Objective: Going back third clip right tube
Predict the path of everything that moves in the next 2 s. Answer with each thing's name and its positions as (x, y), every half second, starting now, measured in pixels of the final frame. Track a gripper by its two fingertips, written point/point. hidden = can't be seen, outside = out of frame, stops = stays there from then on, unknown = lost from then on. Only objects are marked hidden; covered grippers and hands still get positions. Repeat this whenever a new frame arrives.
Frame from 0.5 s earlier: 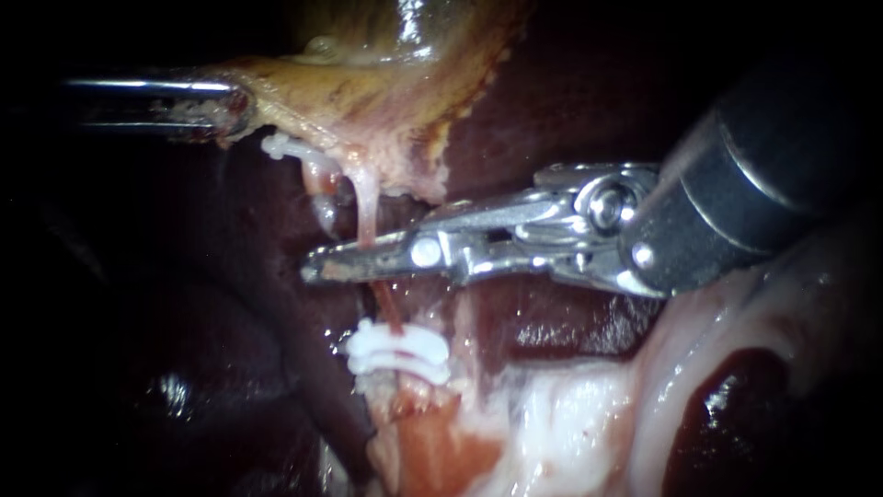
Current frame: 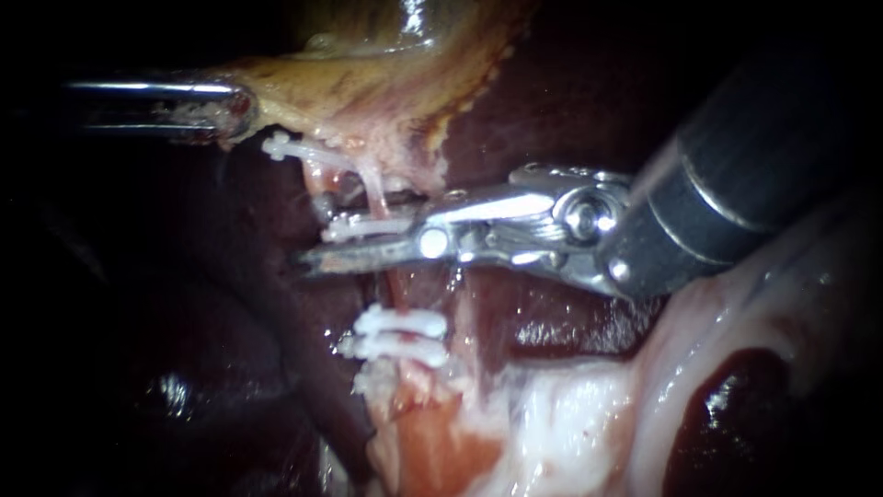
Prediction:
white surgical clip: (370, 229) (378, 221) (380, 221) (392, 225) (421, 232)
yellow-green gallbladder: (389, 76) (389, 76) (390, 77) (398, 82) (415, 86)
left gripper: (254, 102)/(250, 124) (254, 105)/(250, 127) (256, 108)/(252, 130) (277, 123)/(271, 145) (336, 168)/(329, 186)
right gripper: (297, 262)/(324, 229) (342, 262)/(335, 203) (453, 324)/(466, 229) (525, 343)/(528, 250) (531, 344)/(531, 249)

